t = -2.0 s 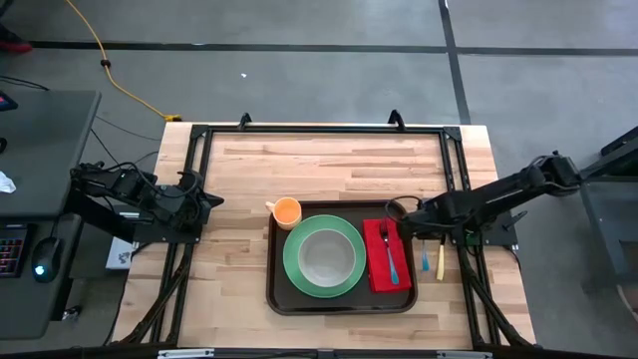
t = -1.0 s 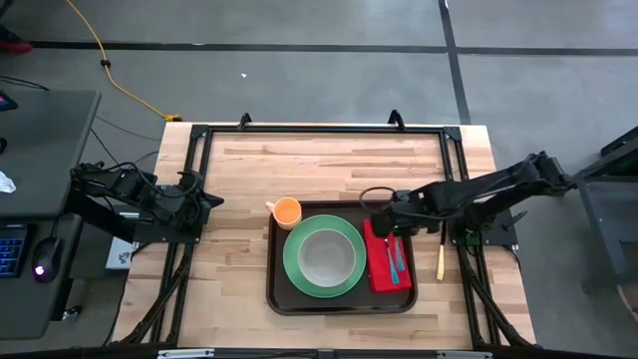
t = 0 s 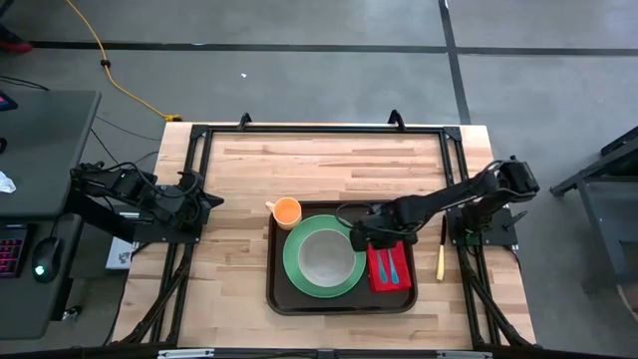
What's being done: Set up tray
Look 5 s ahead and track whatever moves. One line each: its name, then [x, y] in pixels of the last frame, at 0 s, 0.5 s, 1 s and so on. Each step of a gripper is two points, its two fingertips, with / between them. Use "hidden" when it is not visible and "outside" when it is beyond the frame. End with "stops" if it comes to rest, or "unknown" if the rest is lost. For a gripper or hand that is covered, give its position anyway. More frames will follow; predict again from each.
robot's right gripper: [375, 247]/[375, 247] [375, 251]/[375, 251] [375, 251]/[375, 251] [374, 250]/[375, 250] [378, 248]/[380, 247] [420, 240]/[421, 239] [435, 249]/[439, 249] [440, 257]/[445, 256] [441, 264]/[445, 264] stops

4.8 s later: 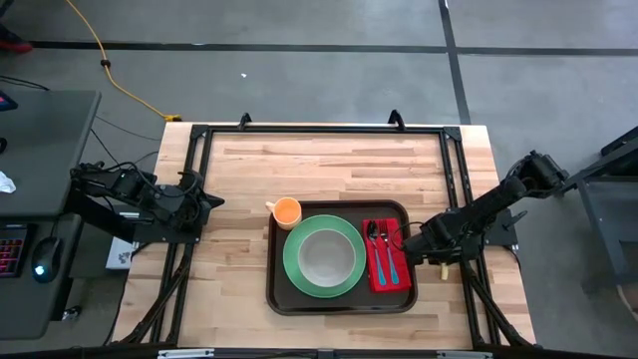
cream-handled knife: [444, 247] [443, 247] [443, 247] [443, 247] [442, 248] [442, 248] [441, 248] [440, 246] [439, 244] [440, 243] [430, 237]
robot's left gripper: [224, 201]/[224, 202] [225, 197]/[226, 198] [230, 186]/[231, 187] [240, 199]/[240, 201] [246, 209]/[246, 211] stops
robot's right gripper: [439, 264]/[444, 264] [437, 264]/[441, 264] [436, 264]/[441, 263] [435, 264]/[440, 263] [435, 264]/[439, 264] [435, 264]/[439, 264] [437, 267]/[440, 266] [438, 266]/[440, 266] [435, 262]/[436, 262] [435, 261]/[435, 261] [432, 255]/[432, 255]

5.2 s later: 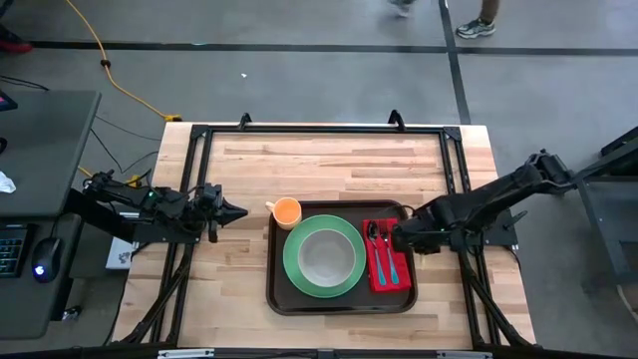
cream-handled knife: [423, 233] [413, 241] [404, 249] [399, 253] stops
robot's right gripper: [422, 254]/[422, 254] [401, 263]/[402, 263] [399, 269]/[399, 269] [400, 269]/[401, 269] [402, 265]/[403, 265] [402, 269]/[404, 269] [399, 270]/[402, 269] [398, 271]/[404, 270] [397, 271]/[403, 270] [390, 256]/[396, 256] [392, 221]/[397, 219]

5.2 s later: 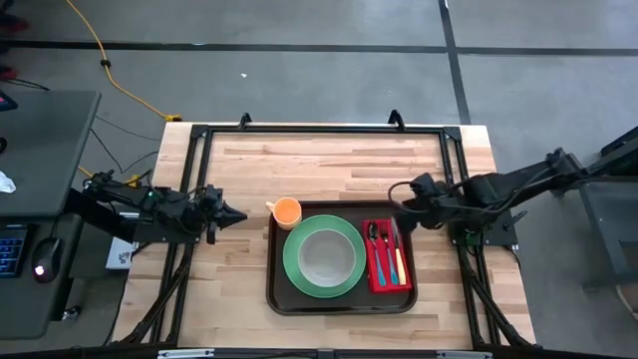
robot's left gripper: [247, 216]/[247, 218] [238, 234]/[237, 237] [235, 233]/[234, 236] [240, 236]/[238, 238] [244, 232]/[243, 234] stops
robot's right gripper: [396, 209]/[400, 207] [405, 201]/[407, 197] [403, 213]/[402, 208] [396, 222]/[395, 218] [393, 216]/[392, 211] [394, 214]/[393, 209] [394, 215]/[393, 210] [399, 211]/[398, 207] [397, 215]/[397, 210] stops

